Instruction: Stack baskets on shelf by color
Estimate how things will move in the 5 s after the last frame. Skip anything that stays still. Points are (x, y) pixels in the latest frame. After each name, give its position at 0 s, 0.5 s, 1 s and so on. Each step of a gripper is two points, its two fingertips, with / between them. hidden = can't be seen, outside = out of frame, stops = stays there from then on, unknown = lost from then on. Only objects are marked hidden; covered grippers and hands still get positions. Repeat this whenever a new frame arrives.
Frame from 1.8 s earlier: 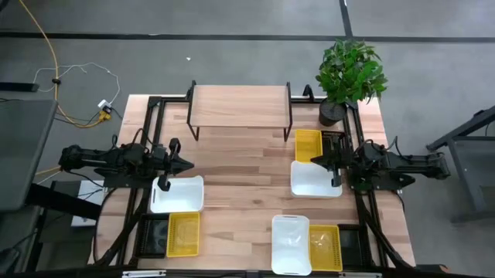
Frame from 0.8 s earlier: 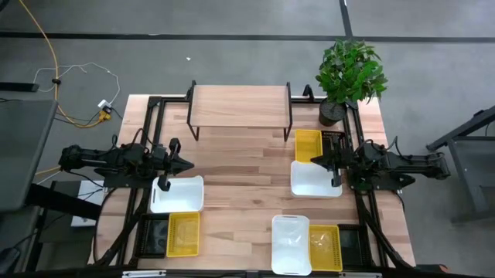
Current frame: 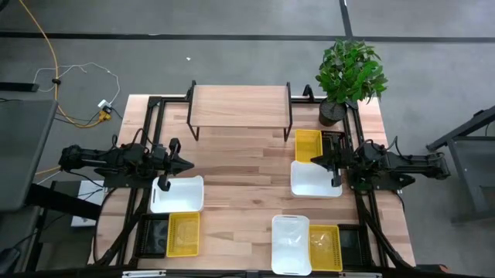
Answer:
robot's right gripper: (310, 160)/(310, 160) (310, 160)/(310, 160) (310, 160)/(310, 160) (310, 160)/(310, 160) (310, 160)/(310, 160) (310, 160)/(310, 160) (310, 160)/(310, 160) (310, 160)/(310, 160) (310, 160)/(310, 160) (312, 155)/(312, 155) (327, 140)/(327, 140)

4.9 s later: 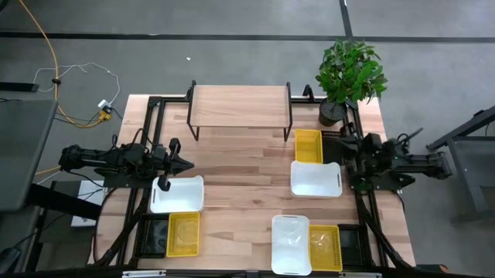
yellow basket: (309, 147) (309, 147) (309, 147) (309, 147) (309, 147) (309, 147) (308, 146) (306, 144) (312, 137) (312, 146) (316, 204)
robot's right gripper: (332, 139)/(332, 139) (303, 141)/(304, 139) (310, 136)/(318, 132) (316, 131)/(324, 128) (312, 133)/(320, 129) (314, 132)/(319, 129) (315, 134)/(320, 131) (315, 131)/(317, 130) (324, 121)/(324, 121) (322, 130)/(322, 130) (319, 182)/(319, 182)

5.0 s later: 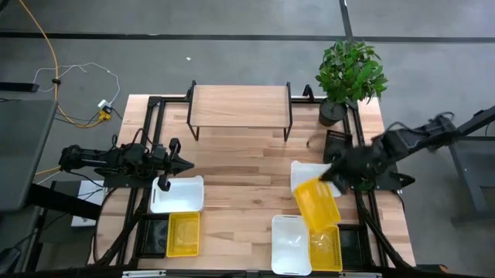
yellow basket: (316, 204) (329, 243) (333, 252) (328, 251) (327, 253) stops
robot's left gripper: (194, 166)/(194, 166) (194, 166)/(194, 166) (194, 166)/(194, 166) (194, 166)/(194, 166) (194, 166)/(194, 166) (194, 166)/(194, 166) (194, 166)/(194, 166) (194, 166)/(194, 166) (194, 166)/(194, 166) (191, 161)/(190, 162) (197, 184)/(191, 194)
robot's right gripper: (319, 182)/(319, 182) (332, 220)/(332, 220) (339, 230)/(339, 230) (335, 228)/(336, 227) (336, 233)/(338, 231) (334, 243)/(341, 236) (311, 212)/(318, 204) (300, 186)/(306, 177) (287, 186)/(289, 175) stops

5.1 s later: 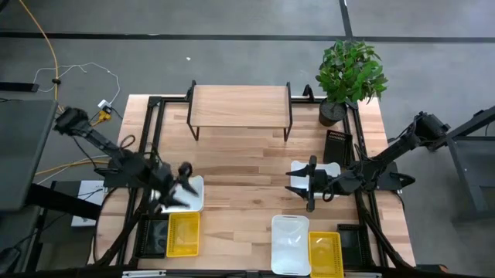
robot's left gripper: (199, 198)/(191, 209) (199, 243)/(194, 254) (193, 251)/(190, 263) (192, 248)/(189, 259) (194, 241)/(191, 252) (191, 239)/(190, 250) (192, 235)/(191, 245) (190, 227)/(189, 235) (192, 223)/(191, 231) (197, 217)/(196, 224) (178, 206)/(177, 215)

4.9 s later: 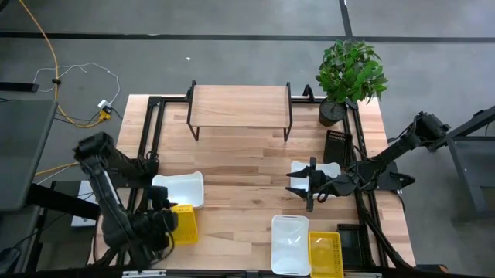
yellow basket: (179, 225) (179, 225) (179, 225) (182, 224) (205, 222) (244, 247) (279, 255) (313, 258) (322, 259) (324, 257) (325, 256)
robot's left gripper: (177, 204)/(177, 212) (181, 207)/(180, 216) (183, 205)/(182, 212) (182, 206)/(182, 207) (206, 202)/(206, 202) (255, 227)/(255, 227) (279, 226)/(279, 226) (316, 236)/(316, 236) (323, 236)/(323, 236) (326, 234)/(326, 234) (326, 233)/(325, 236)
robot's right gripper: (285, 187)/(286, 176) (285, 187)/(286, 176) (285, 186)/(286, 175) (285, 186)/(286, 175) (289, 188)/(289, 176) (294, 185)/(295, 172) (307, 168)/(309, 157) stops

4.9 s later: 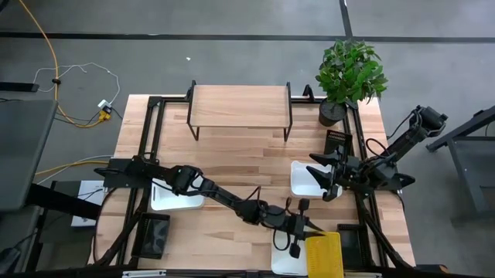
robot's left gripper: (326, 234)/(325, 235) (326, 231)/(325, 239) (311, 231)/(306, 240) (263, 211)/(259, 222) (212, 183)/(210, 194) (206, 186)/(203, 197) stops
robot's right gripper: (307, 167)/(309, 156) (307, 167)/(309, 156) (307, 167)/(309, 156) (306, 174)/(309, 162) (300, 186)/(301, 173) (287, 189)/(288, 176) (287, 188)/(288, 176) (287, 188)/(288, 175) (299, 150)/(309, 145) (279, 151)/(286, 144) (310, 143)/(320, 140)

